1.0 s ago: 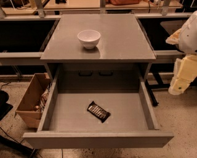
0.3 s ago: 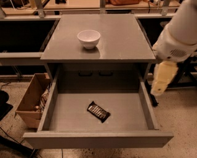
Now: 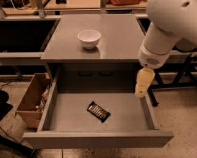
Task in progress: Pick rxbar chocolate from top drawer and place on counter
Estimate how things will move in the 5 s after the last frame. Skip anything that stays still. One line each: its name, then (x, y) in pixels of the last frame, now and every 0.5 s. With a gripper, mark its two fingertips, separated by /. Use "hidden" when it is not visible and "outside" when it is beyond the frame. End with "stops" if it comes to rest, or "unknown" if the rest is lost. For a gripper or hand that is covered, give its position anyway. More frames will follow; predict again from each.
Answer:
black rxbar chocolate bar: (98, 112) (98, 112) (98, 112) (98, 112) (98, 112) (98, 112) (98, 112) (99, 111) (100, 107) (102, 103) (105, 90)
robot gripper with yellow fingers: (139, 95)/(142, 57) (119, 103)/(126, 74) (112, 107)/(121, 81) (103, 110)/(114, 87) (95, 113)/(106, 92) (90, 115)/(101, 98) (93, 116)/(102, 103) (95, 116)/(102, 107) (97, 112)/(101, 106) (99, 108)/(103, 102) (104, 95)/(108, 89)

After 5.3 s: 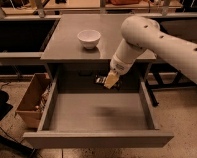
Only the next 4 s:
black rxbar chocolate bar: (107, 82) (116, 64) (125, 46) (133, 27) (130, 27) (128, 37) (126, 41) (125, 46) (125, 48)
robot gripper with yellow fingers: (107, 87)/(111, 80) (115, 67)/(119, 62) (123, 48)/(127, 43) (129, 30)/(134, 26) (127, 30)/(132, 26) (124, 40)/(129, 36) (122, 43)/(128, 39) (120, 44)/(131, 38) (115, 43)/(136, 36)

